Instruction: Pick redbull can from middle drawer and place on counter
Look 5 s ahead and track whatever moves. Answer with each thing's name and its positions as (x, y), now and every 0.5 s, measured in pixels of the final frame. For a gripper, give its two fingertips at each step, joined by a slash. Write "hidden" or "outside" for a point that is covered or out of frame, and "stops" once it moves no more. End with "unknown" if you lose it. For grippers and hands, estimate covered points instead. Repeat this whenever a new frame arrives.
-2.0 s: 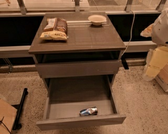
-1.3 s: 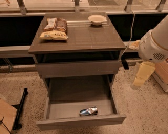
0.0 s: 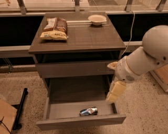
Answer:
robot gripper with yellow fingers: (108, 102)/(108, 66) (102, 103)/(103, 70) (96, 105)/(97, 74) (90, 108)/(94, 80) (89, 110)/(93, 84) (89, 111)/(93, 86) (89, 111)/(94, 88) (89, 110)/(96, 90) (88, 111)/(96, 93) (88, 112)/(96, 97) (86, 114)/(95, 100)

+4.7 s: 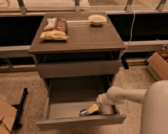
blue and silver Red Bull can: (89, 112) (89, 112) (89, 112) (89, 113) (88, 111) (89, 109) (91, 104) (101, 103) (111, 90) (113, 86) (115, 76)
robot gripper with yellow fingers: (88, 113)/(96, 98) (86, 115)/(94, 101) (85, 116)/(92, 104) (84, 116)/(90, 108) (84, 113)/(89, 107) (85, 110)/(90, 104) (87, 105)/(91, 98) (95, 104)/(99, 96) (103, 92)/(109, 83) (106, 88)/(111, 79) (108, 78)/(114, 69)

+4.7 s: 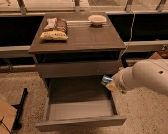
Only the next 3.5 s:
blue and silver Red Bull can: (114, 85) (116, 72) (118, 60) (114, 45) (105, 34) (101, 33) (99, 35) (98, 36)
robot gripper with yellow fingers: (106, 87)/(112, 77) (109, 74)/(115, 65) (111, 61)/(117, 52) (106, 47)/(112, 38) (99, 37)/(104, 27) (95, 35)/(100, 27) (93, 36)/(98, 28) (93, 37)/(98, 29)

